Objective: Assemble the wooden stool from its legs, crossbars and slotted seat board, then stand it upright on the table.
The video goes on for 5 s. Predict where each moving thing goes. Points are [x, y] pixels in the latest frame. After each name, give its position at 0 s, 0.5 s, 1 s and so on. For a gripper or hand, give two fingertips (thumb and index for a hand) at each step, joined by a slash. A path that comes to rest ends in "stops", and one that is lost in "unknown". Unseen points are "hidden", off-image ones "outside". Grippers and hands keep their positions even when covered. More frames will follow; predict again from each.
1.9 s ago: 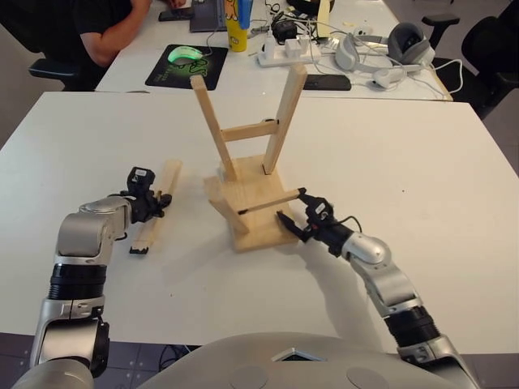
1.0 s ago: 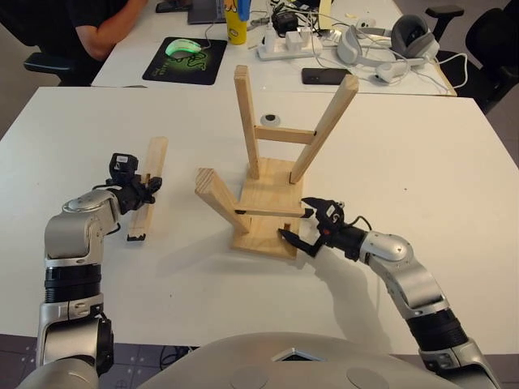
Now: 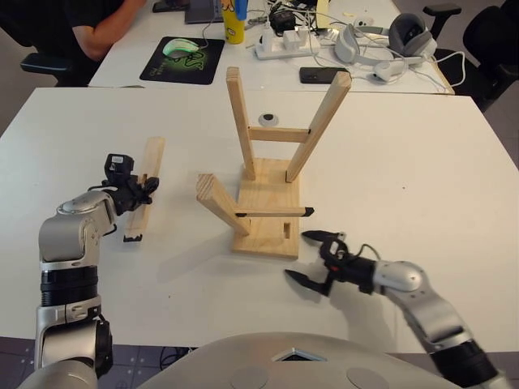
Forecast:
wooden stool frame: [269, 178] [262, 168] [254, 158] [247, 148] [247, 148] [247, 148] [247, 148] [247, 148] [247, 148] [247, 148] [247, 142]
wooden leg with black tip: [144, 189] hidden hidden hidden [251, 24] [314, 71] [324, 73] [335, 75] [393, 83] [392, 114] [384, 140]
left gripper: [139, 179]/[157, 182] outside outside outside [264, 0]/[273, 2] [331, 40]/[350, 62] [329, 52]/[344, 75] [327, 64]/[338, 88] [210, 60]/[227, 101] [204, 98]/[215, 144] [193, 98]/[206, 141]
right gripper: [285, 271]/[302, 233] [309, 205]/[329, 170] [333, 139]/[356, 106] [358, 73]/[383, 42] [369, 0]/[392, 0] [369, 0]/[345, 0] [357, 6]/[338, 11] [345, 12]/[331, 23] [403, 37]/[390, 44] [397, 79]/[394, 86] [382, 116]/[388, 112]

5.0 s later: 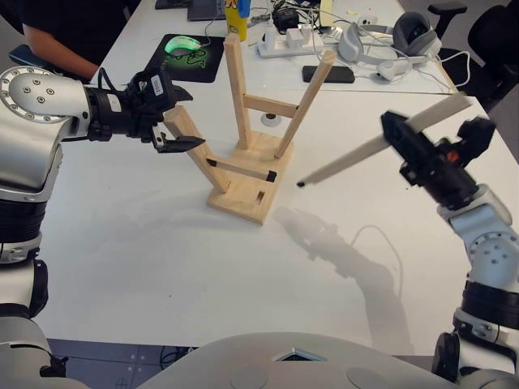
wooden leg with black tip: [384, 140] [321, 174] [310, 175] [306, 174] [302, 176] [297, 174] [290, 168] [290, 162] [290, 163] [289, 167] [285, 169]
left gripper: [193, 98]/[206, 141] [198, 87]/[211, 130] [205, 86]/[217, 128] [215, 82]/[224, 124] [213, 80]/[222, 121] [200, 88]/[214, 127] [191, 93]/[209, 131] [183, 96]/[205, 133] [187, 86]/[211, 123] [215, 82]/[234, 125] [212, 90]/[229, 131]
right gripper: [382, 116]/[388, 112] [302, 165]/[311, 150] [286, 169]/[298, 151] [285, 168]/[298, 150] [281, 173]/[292, 154] [275, 174]/[285, 154] [266, 169]/[277, 150] [268, 162]/[277, 143] [267, 166]/[277, 146] [269, 170]/[278, 150] [263, 174]/[273, 153]
human hand on the left: outside outside outside outside [112, 2]/[118, 7] [99, 26]/[105, 34] [66, 55]/[68, 66] [80, 57]/[88, 66] [86, 55]/[95, 63] stops

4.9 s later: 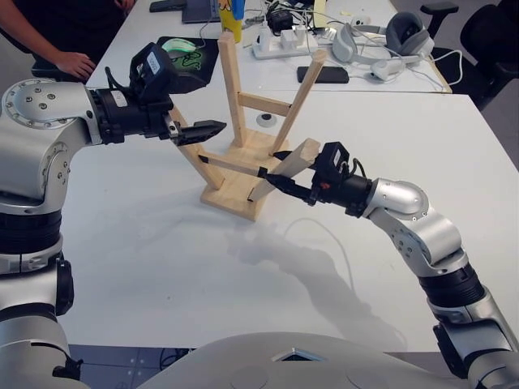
wooden stool frame: [240, 139] [240, 139] [240, 139] [241, 139] [241, 139] [239, 139] [237, 139] [235, 139] [235, 139] [234, 139] [226, 140]
wooden leg with black tip: [285, 170] [285, 165] [285, 166] [285, 167] [284, 165] [282, 163] [278, 163] [276, 162] [275, 161] [275, 160] [265, 156]
left gripper: [207, 83]/[227, 124] [228, 121]/[236, 160] [231, 175]/[238, 200] [235, 199]/[240, 208] [240, 189]/[245, 191] [242, 174]/[248, 177] [245, 166]/[252, 169] [246, 164]/[252, 167] [242, 169]/[248, 171] [238, 175]/[243, 177] [236, 175]/[241, 178]
right gripper: [263, 175]/[272, 154] [263, 169]/[274, 150] [262, 169]/[274, 150] [262, 170]/[274, 150] [261, 169]/[273, 150] [261, 166]/[271, 147] [257, 165]/[268, 147] [256, 165]/[265, 147] [255, 164]/[264, 145] [255, 163]/[264, 144] [246, 162]/[252, 142]
human hand on the left: [87, 58]/[96, 66] [86, 57]/[95, 65] [74, 59]/[83, 68] [74, 59]/[83, 67] [69, 60]/[78, 68] [55, 66]/[64, 74] [40, 77]/[49, 83] [32, 80]/[41, 87] [36, 81]/[46, 89] [43, 82]/[54, 90] [60, 82]/[70, 89]
human hand on the right: [118, 5]/[126, 11] [120, 4]/[124, 11] [98, 6]/[104, 12] [88, 9]/[95, 15] [84, 12]/[89, 18] [69, 15]/[74, 22] [49, 22]/[53, 30] [45, 25]/[50, 32] [59, 22]/[63, 29] [75, 18]/[78, 25] [93, 15]/[95, 22]

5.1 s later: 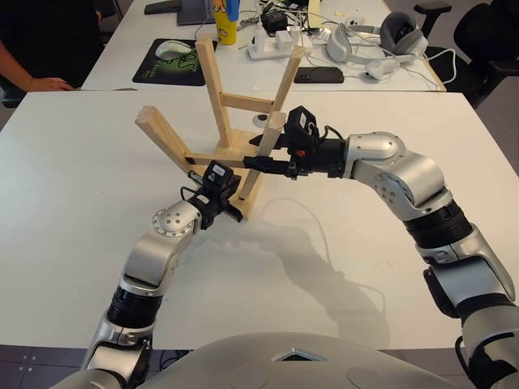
wooden stool frame: [224, 140] [218, 139] [218, 139] [218, 139] [218, 139] [223, 138] [228, 138] [247, 146] [253, 149] [256, 150] [259, 151]
wooden leg with black tip: [263, 156] [257, 154] [257, 154] [257, 154] [256, 154] [262, 154] [273, 159] [302, 163] [314, 163] [328, 158] [343, 153]
left gripper: [236, 175]/[241, 177] [185, 170]/[189, 173] [88, 132]/[92, 136] [146, 130]/[149, 135] [75, 127]/[79, 130] [143, 130]/[146, 134] [168, 139]/[171, 144] [198, 160]/[200, 164] [206, 159]/[208, 163] [209, 150]/[210, 154] [211, 141]/[213, 144]
right gripper: [244, 161]/[249, 142] [238, 160]/[242, 141] [237, 160]/[242, 141] [238, 160]/[243, 141] [236, 161]/[241, 142] [243, 161]/[248, 142] [254, 168]/[258, 147] [268, 203]/[285, 180] [290, 190]/[309, 165] [335, 147]/[353, 130] [380, 104]/[397, 95]
human hand on the left: [63, 82]/[74, 89] [65, 82]/[76, 90] [72, 75]/[82, 83] [67, 75]/[76, 83] [84, 58]/[93, 66] [86, 56]/[95, 64] [96, 52]/[105, 58] [122, 21]/[130, 26] [150, 0]/[159, 4] [161, 1]/[168, 5] [171, 2]/[178, 6]
human hand on the right: [96, 15]/[99, 21] [87, 19]/[92, 28] outside outside [112, 8]/[119, 15] outside outside outside outside outside outside

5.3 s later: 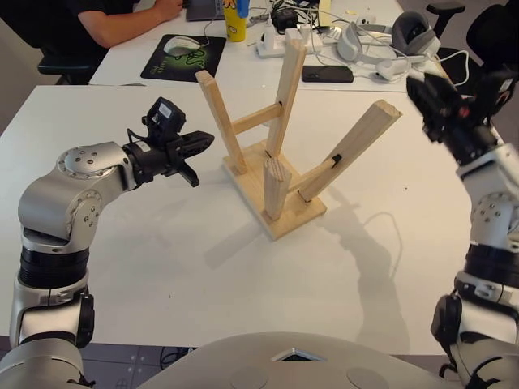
wooden stool frame: [261, 152] [261, 152] [263, 151] [268, 150] [274, 149] [281, 148] [281, 148] [281, 146] [282, 144] [284, 145] [287, 145]
wooden leg with black tip: [351, 151] [351, 151] [350, 153] [346, 158] [346, 160] [345, 163] [345, 163] [339, 165] [335, 166] [338, 166] [343, 166]
left gripper: [212, 135]/[214, 139] [218, 135]/[220, 138] [224, 136]/[225, 139] [224, 142]/[226, 145] [226, 150]/[227, 153] [231, 157]/[232, 160] [232, 162]/[232, 165] [236, 165]/[237, 168] [237, 166]/[238, 170] [232, 166]/[234, 169] [224, 162]/[228, 165]
right gripper: [407, 78]/[423, 74] [430, 35]/[444, 33] [429, 9]/[441, 8] [390, 20]/[400, 18] [435, 0]/[444, 0] [414, 25]/[421, 24] [415, 32]/[422, 30] [439, 7]/[446, 5] [374, 32]/[379, 29] [349, 82]/[355, 79] [344, 142]/[349, 138]

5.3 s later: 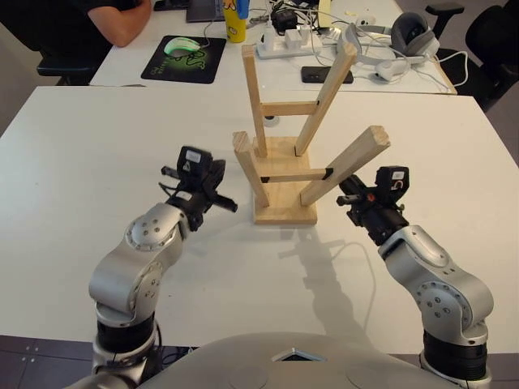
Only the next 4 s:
wooden stool frame: [289, 146] [283, 137] [283, 136] [280, 130] [270, 128] [264, 126] [263, 126] [277, 125] [286, 125]
wooden leg with black tip: [345, 165] [338, 152] [337, 152] [331, 148] [313, 148] [302, 148] [300, 148] [324, 141] [341, 137]
left gripper: [220, 160]/[225, 162] [223, 115]/[228, 117] [223, 115]/[228, 117] [143, 118]/[148, 118] [171, 119]/[176, 119] [164, 127]/[169, 128] [157, 100]/[162, 100] [200, 102]/[205, 103] [156, 95]/[162, 96]
right gripper: [341, 178]/[346, 174] [348, 147]/[353, 144] [347, 148]/[352, 145] [396, 149]/[401, 148] [363, 137]/[368, 136] [350, 145]/[355, 143] [351, 130]/[356, 129] [368, 133]/[373, 133] [428, 124]/[432, 124]

